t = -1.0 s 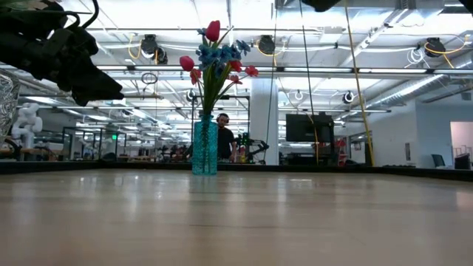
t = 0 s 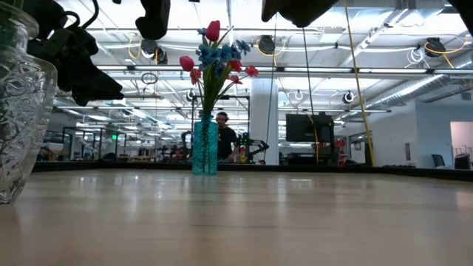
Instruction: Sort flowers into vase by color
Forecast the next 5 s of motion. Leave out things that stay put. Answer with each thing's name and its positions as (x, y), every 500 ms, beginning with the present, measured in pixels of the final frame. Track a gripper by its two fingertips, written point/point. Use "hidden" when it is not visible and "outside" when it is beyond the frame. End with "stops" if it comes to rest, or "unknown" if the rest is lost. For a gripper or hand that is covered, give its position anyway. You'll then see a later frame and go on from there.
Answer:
robot's left gripper: (123, 97)/(120, 89) (123, 97)/(120, 89) (122, 98)/(120, 90) (119, 81)/(111, 69) (129, 75)/(119, 64) (129, 71)/(120, 62) (127, 74)/(117, 65) (125, 85)/(116, 77) stops
robot's right gripper: outside outside outside outside (193, 1)/(204, 13) (228, 45)/(238, 53) (253, 76)/(259, 87) (282, 121)/(282, 127) (328, 114)/(326, 121) (346, 94)/(340, 102) (349, 68)/(345, 76)

